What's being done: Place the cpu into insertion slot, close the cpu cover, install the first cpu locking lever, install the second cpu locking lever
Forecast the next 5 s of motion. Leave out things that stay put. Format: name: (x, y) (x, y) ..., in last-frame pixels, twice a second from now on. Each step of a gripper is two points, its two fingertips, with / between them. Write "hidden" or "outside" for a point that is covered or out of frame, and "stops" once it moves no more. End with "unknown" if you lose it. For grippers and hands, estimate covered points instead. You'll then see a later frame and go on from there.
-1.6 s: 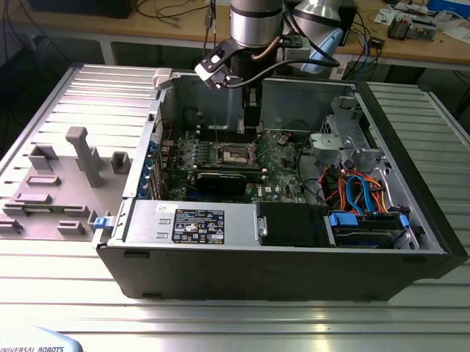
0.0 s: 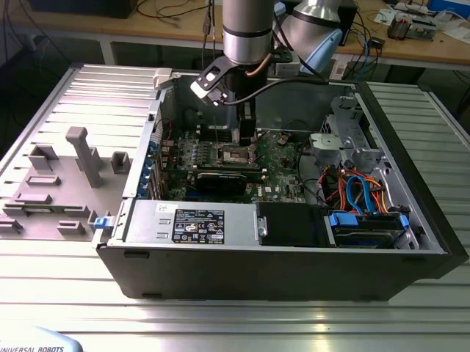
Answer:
silver CPU chip: (245, 141) (245, 141) (245, 141) (244, 143) (243, 145) (241, 147) (241, 148) (241, 148) (241, 148) (240, 149) (238, 151)
gripper: (244, 145)/(243, 131) (244, 145)/(242, 131) (244, 145)/(242, 131) (244, 146)/(242, 132) (242, 149)/(240, 135) (241, 152)/(240, 138) (241, 153)/(240, 139) (241, 153)/(240, 139) (241, 153)/(240, 139) (240, 155)/(239, 141) (237, 156)/(237, 142)

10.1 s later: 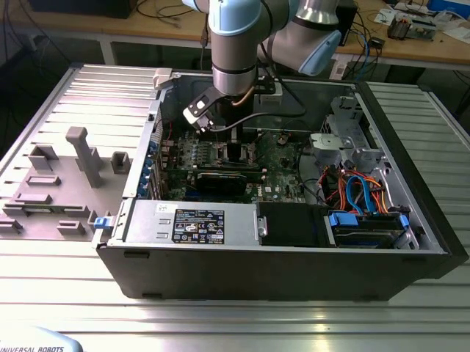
gripper: (234, 163)/(234, 149) (234, 165)/(234, 147) (234, 163)/(234, 145) (234, 157)/(234, 140) (234, 152)/(234, 141) (234, 147)/(234, 146) stops

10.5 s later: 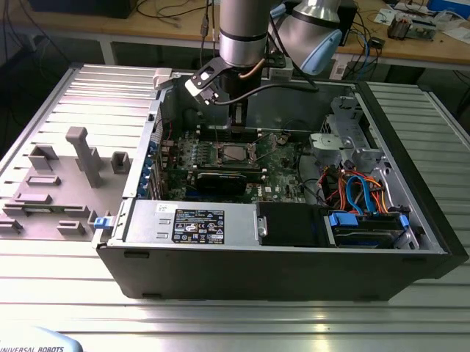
gripper: (236, 138)/(236, 138) (236, 138)/(236, 138) (237, 138)/(237, 138) (238, 138)/(238, 137) (238, 135)/(238, 135) (238, 135)/(238, 135) (238, 135)/(238, 135) (238, 135)/(238, 134) (243, 135)/(243, 134) stops

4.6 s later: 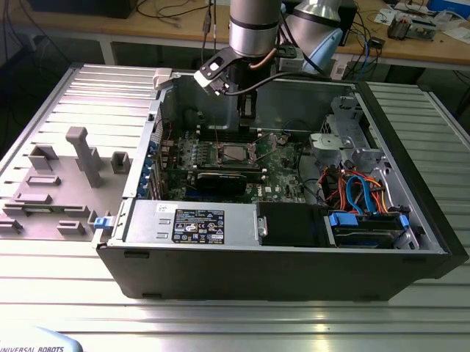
gripper: (243, 132)/(243, 132) (243, 132)/(243, 132) (243, 132)/(243, 132) (245, 132)/(245, 132) (247, 132)/(247, 132) (251, 132)/(251, 132) (254, 132)/(254, 132) (260, 133)/(260, 132) stops

